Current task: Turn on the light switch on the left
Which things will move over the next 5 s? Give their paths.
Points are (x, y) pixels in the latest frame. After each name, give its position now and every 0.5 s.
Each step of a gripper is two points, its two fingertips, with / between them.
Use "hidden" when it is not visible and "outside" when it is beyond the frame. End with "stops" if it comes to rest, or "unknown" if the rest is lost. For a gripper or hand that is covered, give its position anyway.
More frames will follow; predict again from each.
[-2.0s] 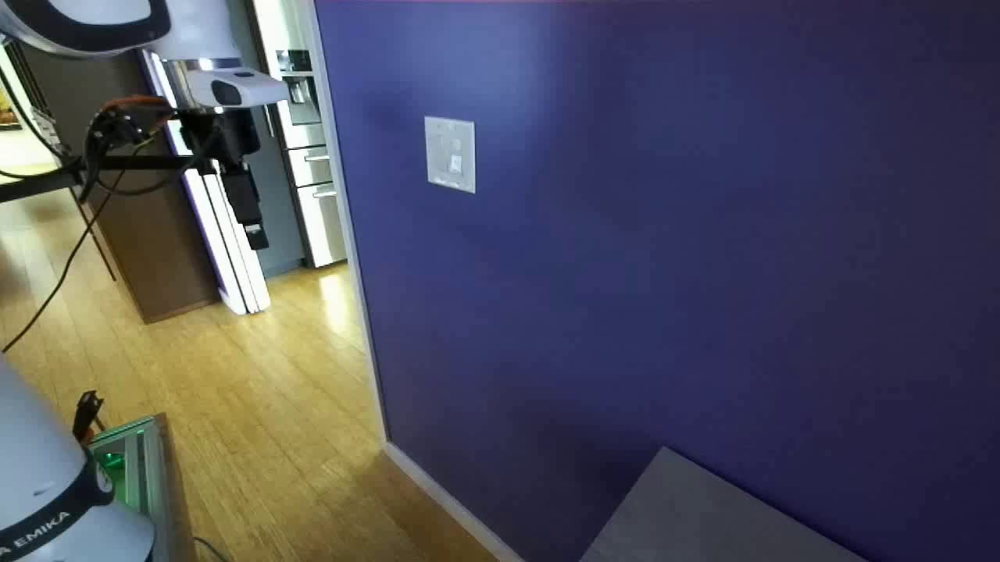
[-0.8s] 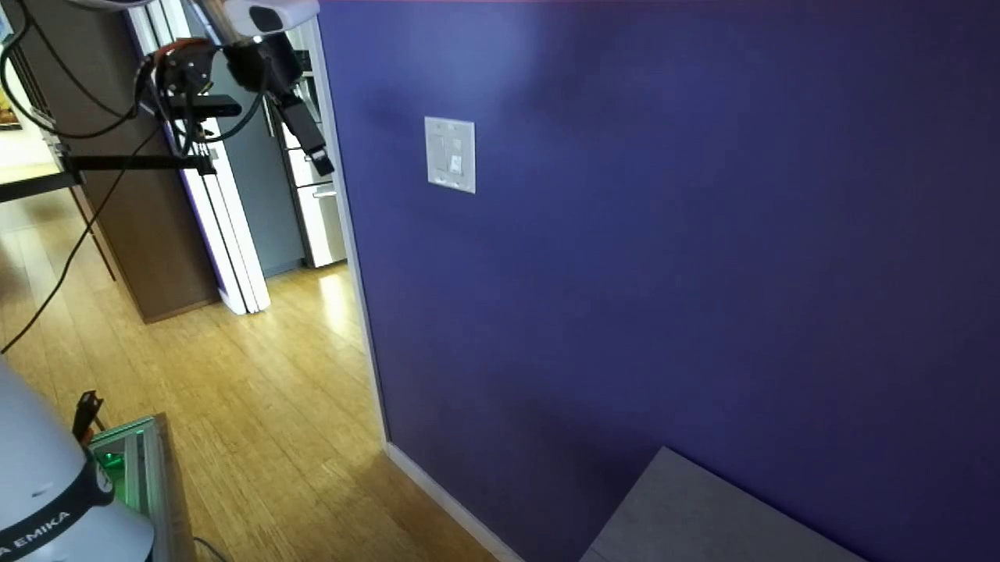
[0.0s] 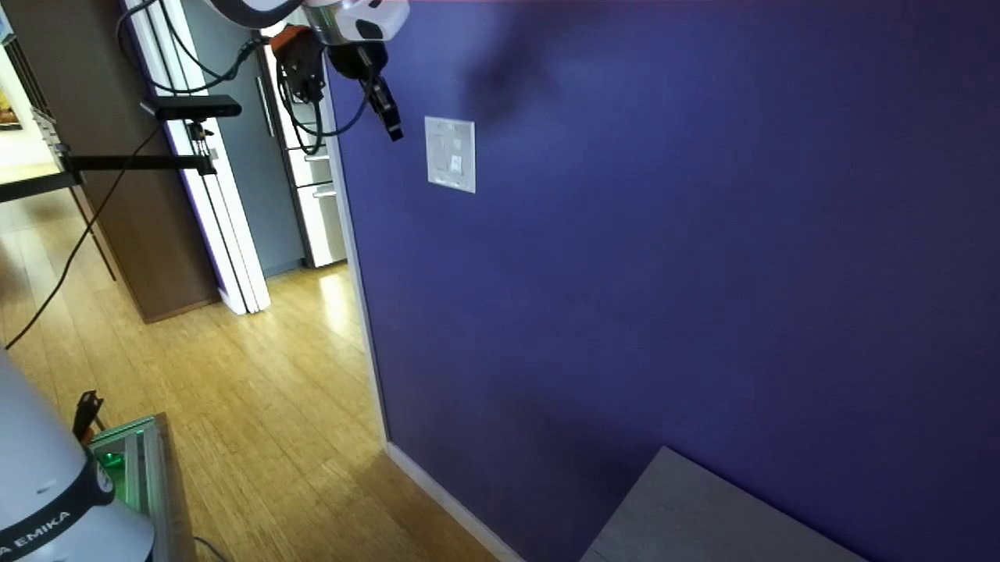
gripper: (400, 138)/(395, 131) (421, 140)/(421, 140) (436, 140)/(436, 139) (436, 140)/(436, 140) (428, 148)/(427, 148) (437, 143)/(437, 143) (437, 148)/(437, 147) (435, 144)/(435, 143) (430, 131)/(430, 130) (433, 135)/(433, 135) (441, 143)/(441, 143)

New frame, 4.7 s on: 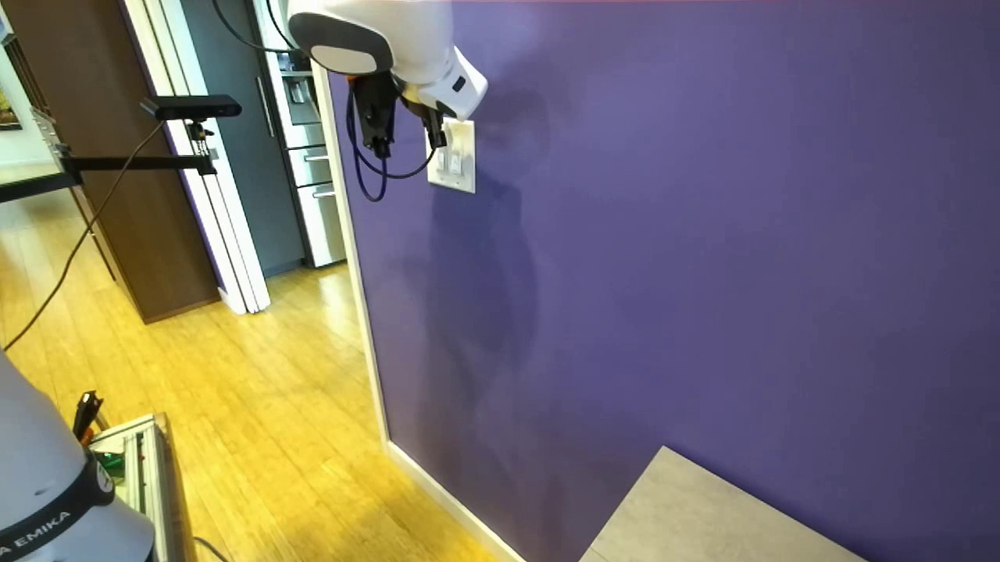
gripper: (436, 138)/(436, 137) (442, 145)/(442, 144) (441, 145)/(441, 145) (435, 149)/(435, 148) (438, 148)/(438, 148) (439, 147)/(439, 147) (439, 149)/(439, 148) (439, 151)/(439, 151) (439, 155)/(439, 154) (439, 158)/(439, 158) (438, 145)/(438, 145)

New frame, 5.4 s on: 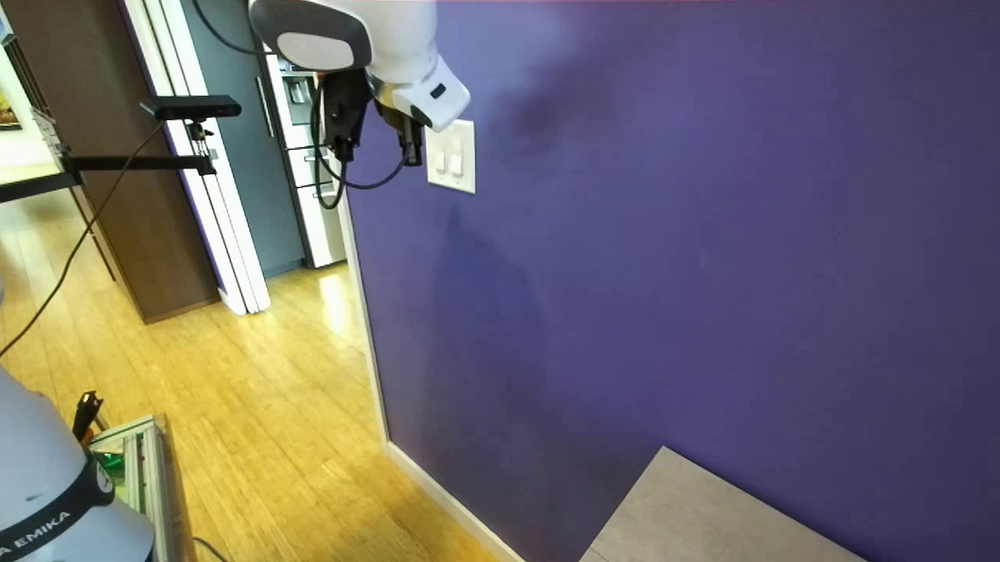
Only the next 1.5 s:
gripper: (415, 165)/(414, 155) (366, 175)/(359, 149) (277, 131)/(267, 119) unknown

